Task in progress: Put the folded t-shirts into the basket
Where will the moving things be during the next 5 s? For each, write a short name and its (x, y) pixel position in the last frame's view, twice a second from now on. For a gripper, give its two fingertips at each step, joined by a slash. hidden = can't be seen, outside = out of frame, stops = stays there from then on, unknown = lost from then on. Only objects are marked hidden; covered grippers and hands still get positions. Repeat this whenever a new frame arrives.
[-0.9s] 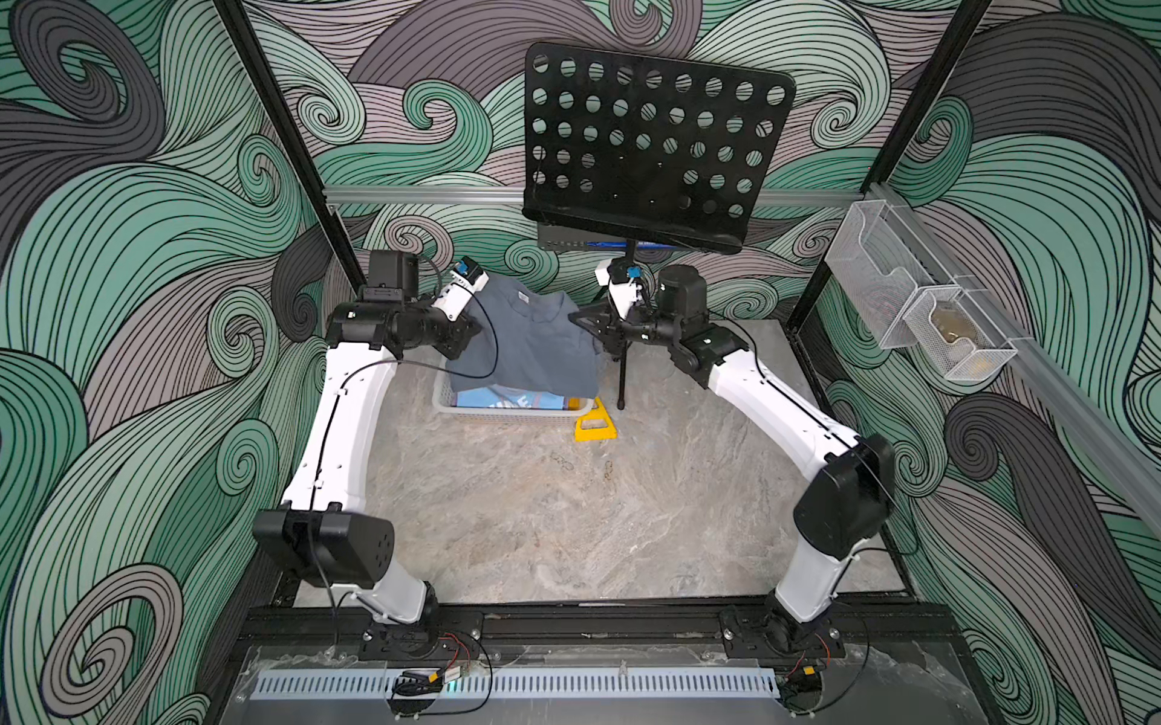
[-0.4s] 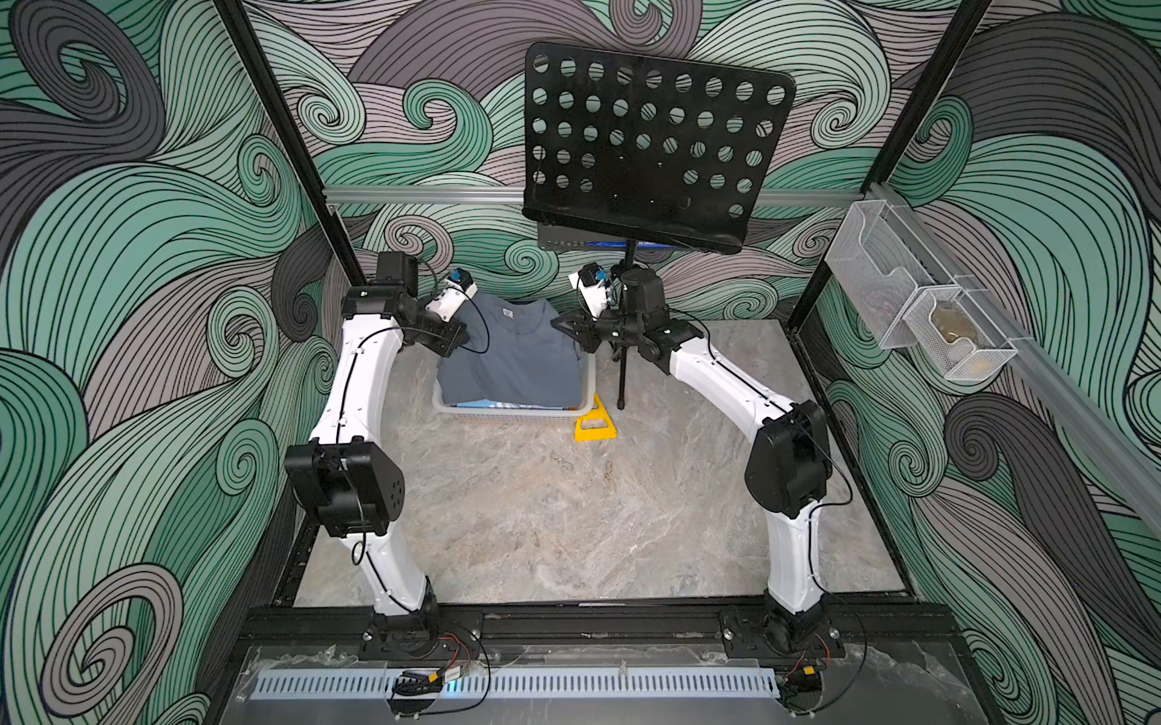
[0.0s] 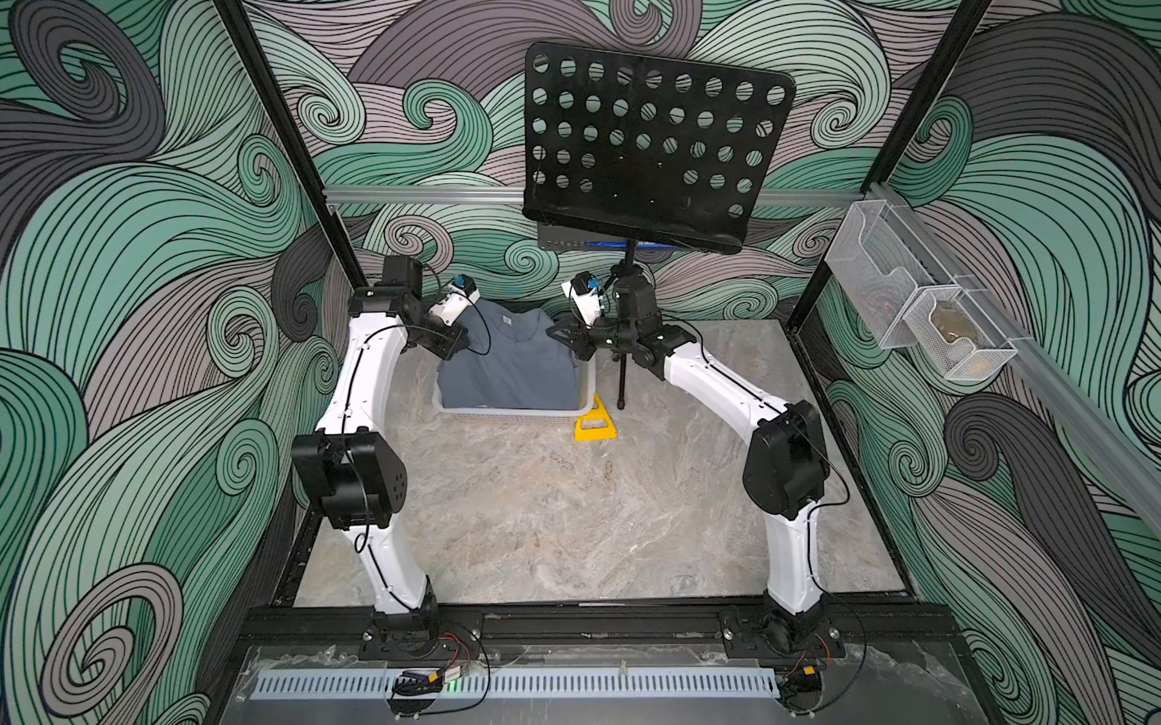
robot's left gripper: (463, 342)/(466, 344) (466, 354)/(468, 355) (459, 343)/(477, 353) (460, 329)/(488, 342) (477, 340)/(503, 351) (485, 351)/(512, 362) (545, 342)/(568, 360) (543, 349)/(568, 369) (508, 339)/(536, 360) (480, 348)/(509, 363) (471, 328)/(505, 346)
robot's right gripper: (549, 329)/(551, 328) (554, 339)/(556, 337) (564, 331)/(575, 323) (564, 333)/(579, 317) (615, 392)/(627, 364) (695, 437)/(713, 410) (701, 448)/(721, 422) (704, 447)/(724, 421) (705, 448)/(725, 423) (710, 447)/(730, 422) (723, 432)/(756, 404)

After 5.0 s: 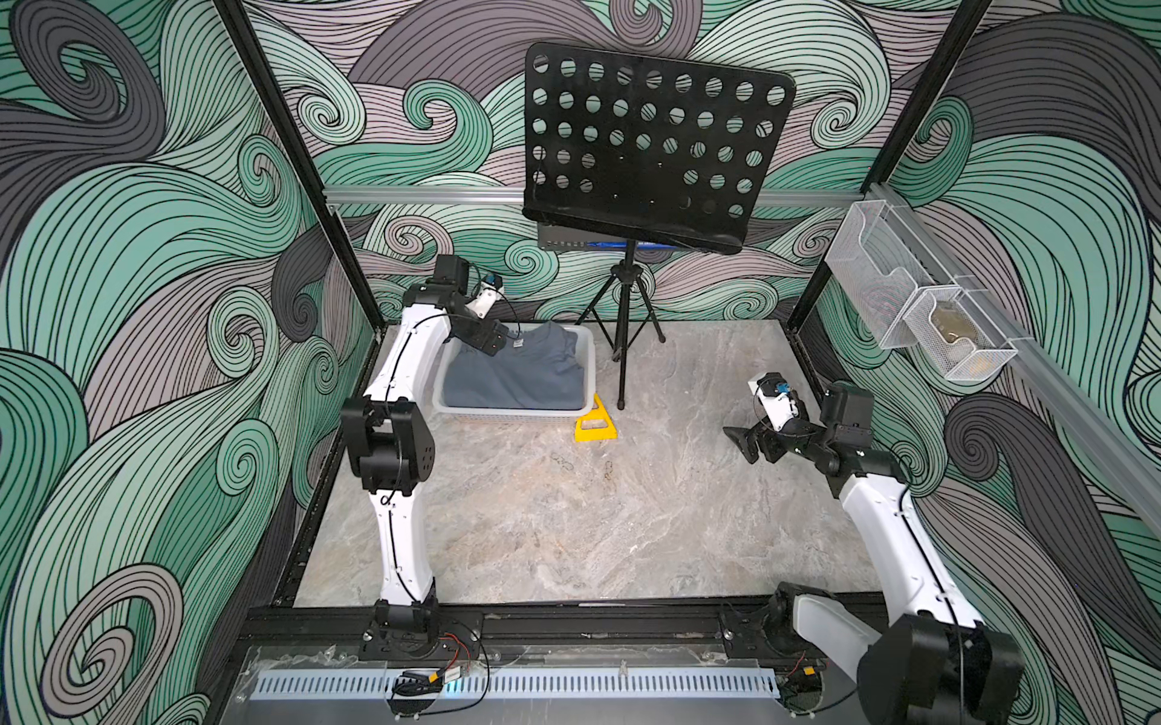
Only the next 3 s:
robot's left gripper: (469, 326)/(504, 344) (430, 387)/(474, 402) (413, 441)/(458, 443) (424, 419)/(467, 419) (439, 421)/(480, 423) stops
robot's right gripper: (725, 429)/(760, 401) (774, 384)/(828, 371) (729, 412)/(773, 404) (709, 420)/(752, 413) (699, 414)/(741, 407) stops

